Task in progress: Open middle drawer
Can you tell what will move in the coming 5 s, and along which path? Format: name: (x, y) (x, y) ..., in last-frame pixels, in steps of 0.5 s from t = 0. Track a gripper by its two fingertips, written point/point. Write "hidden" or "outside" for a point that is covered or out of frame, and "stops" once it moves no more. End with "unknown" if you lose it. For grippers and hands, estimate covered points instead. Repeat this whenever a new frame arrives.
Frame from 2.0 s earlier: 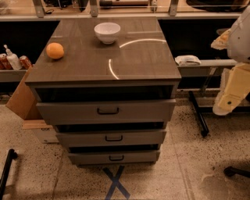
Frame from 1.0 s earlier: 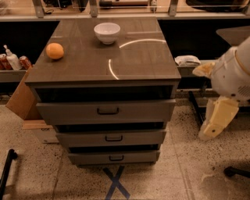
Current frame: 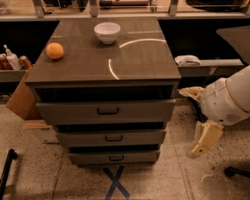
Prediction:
robot gripper: (179, 92)/(189, 156) (174, 102)/(183, 161) (168, 113)/(176, 166) (161, 124)/(168, 172) (156, 129)/(163, 172) (153, 131)/(159, 171) (152, 131)/(157, 170) (148, 130)/(155, 168) (145, 129)/(151, 166) (143, 127)/(148, 164) (141, 126)/(145, 161)

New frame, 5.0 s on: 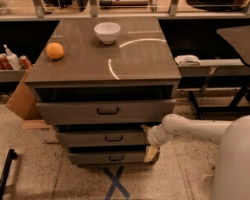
grey drawer with black handle: (112, 135) (112, 135) (112, 137) (112, 139) (111, 141) (111, 141) (111, 141) (111, 141) (111, 141) (111, 141) (111, 143)
robot gripper: (141, 126)/(145, 161) (139, 126)/(143, 158) (139, 130)/(141, 152) (139, 134)/(140, 147) (138, 139)/(139, 147) (138, 139)/(139, 148) (138, 139)/(139, 150) (138, 130)/(142, 160) (137, 129)/(143, 165) (135, 136)/(142, 169) (134, 143)/(139, 166)

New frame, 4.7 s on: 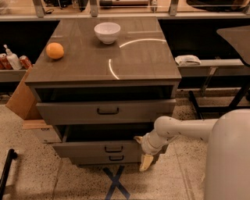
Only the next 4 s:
grey drawer with black handle: (111, 141) (111, 145) (111, 148) (111, 151) (111, 153) (111, 155) (111, 157) stops
robot gripper: (134, 138)/(141, 170) (134, 146)/(138, 163) (135, 152)/(137, 164) (136, 159)/(138, 169) (136, 163)/(138, 172) (137, 167)/(138, 176) (137, 171)/(139, 181) (138, 171)/(140, 184) (138, 168)/(144, 191)

